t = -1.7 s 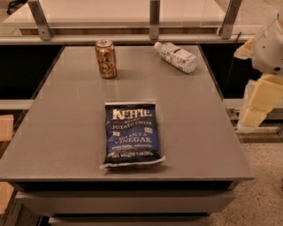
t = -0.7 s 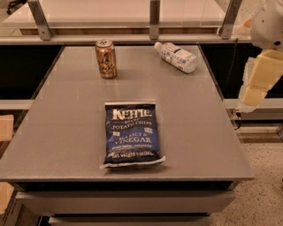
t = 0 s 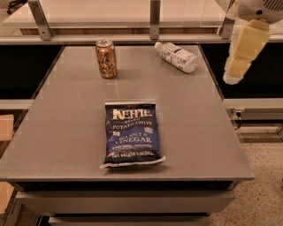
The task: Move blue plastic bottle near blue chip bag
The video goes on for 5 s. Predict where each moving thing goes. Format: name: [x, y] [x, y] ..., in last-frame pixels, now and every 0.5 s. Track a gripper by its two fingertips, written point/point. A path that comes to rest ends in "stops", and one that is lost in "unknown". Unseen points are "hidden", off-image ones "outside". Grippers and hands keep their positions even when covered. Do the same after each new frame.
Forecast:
robot gripper with yellow fingers: [231, 81]/[227, 15] [210, 61]/[218, 5] [195, 50]/[211, 1] [183, 44]/[206, 0] [177, 40]/[203, 0] [174, 39]/[202, 0] [170, 37]/[204, 2] [165, 37]/[205, 6] [158, 39]/[202, 13] [154, 44]/[197, 22] [153, 46]/[196, 26]

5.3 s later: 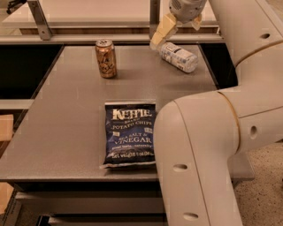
robot gripper with yellow fingers: [153, 47]/[197, 28] [150, 51]/[192, 34] [146, 57]/[184, 45] [145, 57]/[184, 45] [146, 59]/[186, 47] [150, 58]/[192, 44] [154, 58]/[199, 41] [154, 62]/[198, 46] [153, 63]/[196, 48] [161, 64]/[188, 52] [165, 64]/[184, 54]

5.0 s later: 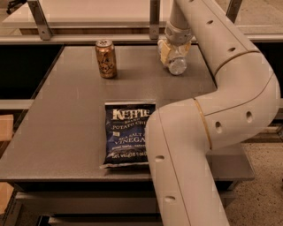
clear plastic bottle with blue and white label: [172, 57] [171, 57] [171, 57] [174, 51] [181, 45] [187, 40] [191, 37] [191, 36] [189, 40] [185, 45] [178, 52]
robot gripper with yellow fingers: [165, 64]/[184, 54] [165, 64]/[183, 55] [165, 64]/[183, 55] [168, 58]/[186, 48] [174, 52]/[193, 42] [179, 48]/[199, 37] [182, 45]/[203, 34] [183, 45]/[202, 33] [182, 49]/[200, 36] [180, 55]/[196, 40] [173, 63]/[189, 47]

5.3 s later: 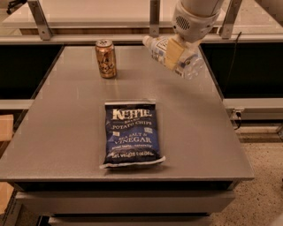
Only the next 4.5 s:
clear plastic bottle with blue and white label: [174, 57] [169, 65] [163, 72] [166, 78] [168, 84] [168, 86] [166, 89] [164, 92] stops
robot gripper with yellow fingers: [169, 68]/[185, 52] [164, 75]/[180, 59] [159, 82]/[174, 67] [162, 88]/[177, 72] [164, 94]/[180, 78] [164, 95]/[180, 80] [162, 98]/[178, 83] [160, 101]/[175, 86] stops

